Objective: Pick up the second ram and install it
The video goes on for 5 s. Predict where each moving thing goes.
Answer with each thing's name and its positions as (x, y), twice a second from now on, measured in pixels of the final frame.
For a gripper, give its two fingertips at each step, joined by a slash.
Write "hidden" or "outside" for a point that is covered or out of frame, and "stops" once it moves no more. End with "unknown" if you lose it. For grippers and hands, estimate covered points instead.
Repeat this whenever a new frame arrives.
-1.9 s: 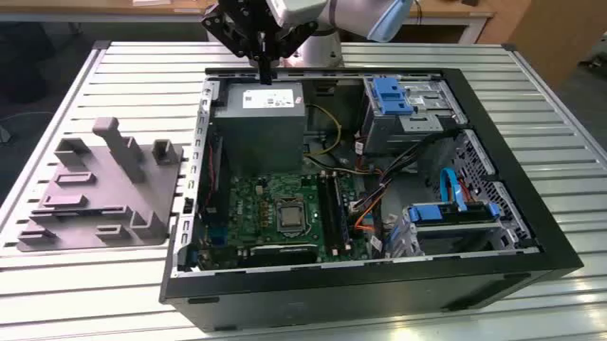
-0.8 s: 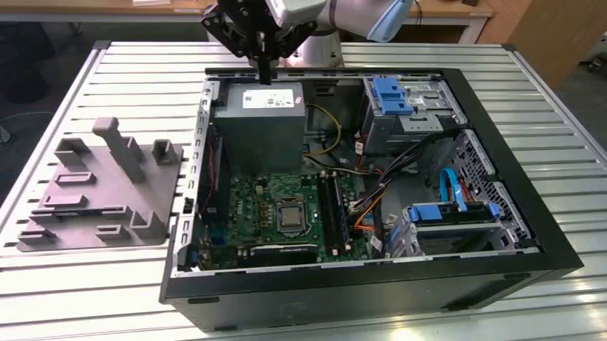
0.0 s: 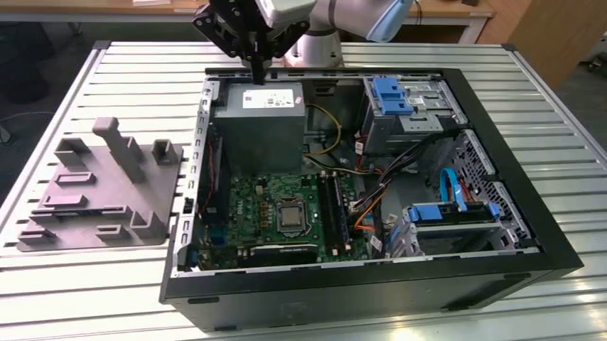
gripper: (263, 88)/(263, 88) (258, 88)/(258, 88) (252, 88)/(252, 88) (247, 88)/(247, 88) (241, 88)/(241, 88) (236, 88)/(236, 88) (231, 88)/(231, 88) (226, 88)/(226, 88) (219, 88)/(219, 88) (212, 89)/(212, 89) (206, 89)/(206, 89)

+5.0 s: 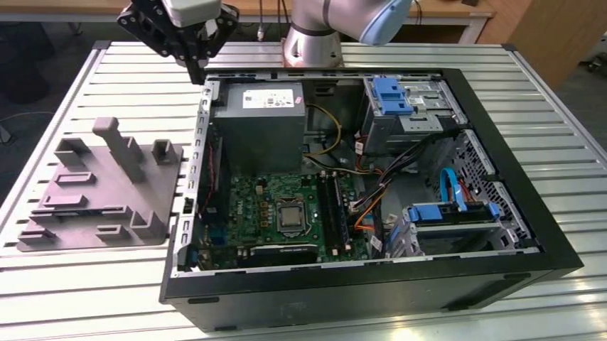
gripper: (206, 89)/(206, 89) (199, 89)/(199, 89) (193, 89)/(193, 89) (186, 89)/(186, 89) (178, 89)/(178, 89) (171, 89)/(171, 89) (164, 89)/(164, 89) (159, 89)/(159, 89) stops

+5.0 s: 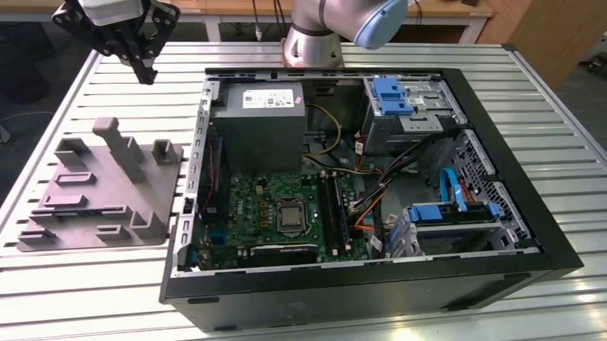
gripper: (155, 89)/(155, 89) (154, 89)/(153, 89) (149, 90)/(149, 90) (138, 90)/(138, 90) (124, 91)/(124, 91) (108, 92)/(108, 92) (92, 93)/(92, 93) (79, 95)/(79, 95) (67, 96)/(66, 96) (62, 97)/(62, 97) (62, 98)/(62, 98)

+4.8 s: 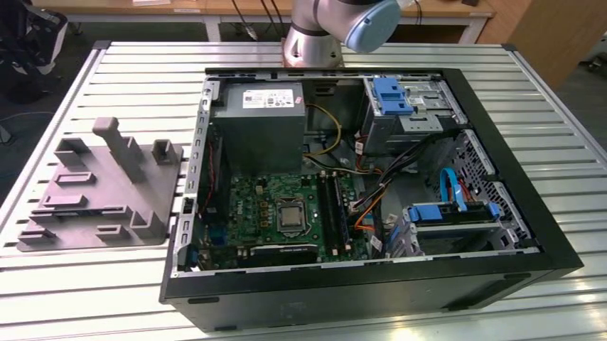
gripper: (62, 97)/(62, 97) (60, 99)/(60, 99) (56, 102)/(56, 102) (52, 108)/(52, 108) (48, 113)/(48, 113) (44, 120)/(44, 120) (43, 127)/(42, 127) (40, 134)/(40, 134) (40, 141)/(40, 141) (42, 148)/(42, 148) (45, 152)/(45, 152)

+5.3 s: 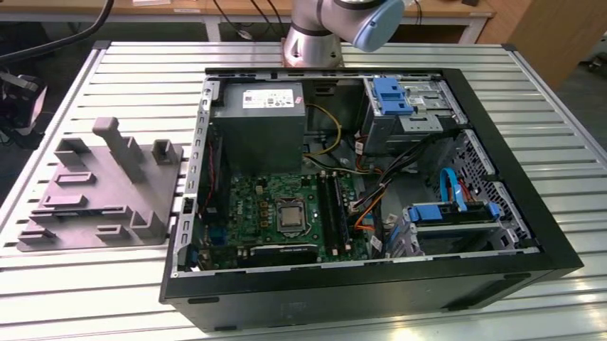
gripper: (47, 155)/(47, 155) (49, 160)/(49, 160) (50, 165)/(49, 165) (50, 170)/(50, 170) (51, 174)/(51, 174) (52, 178)/(52, 178) (54, 181)/(54, 181) stops

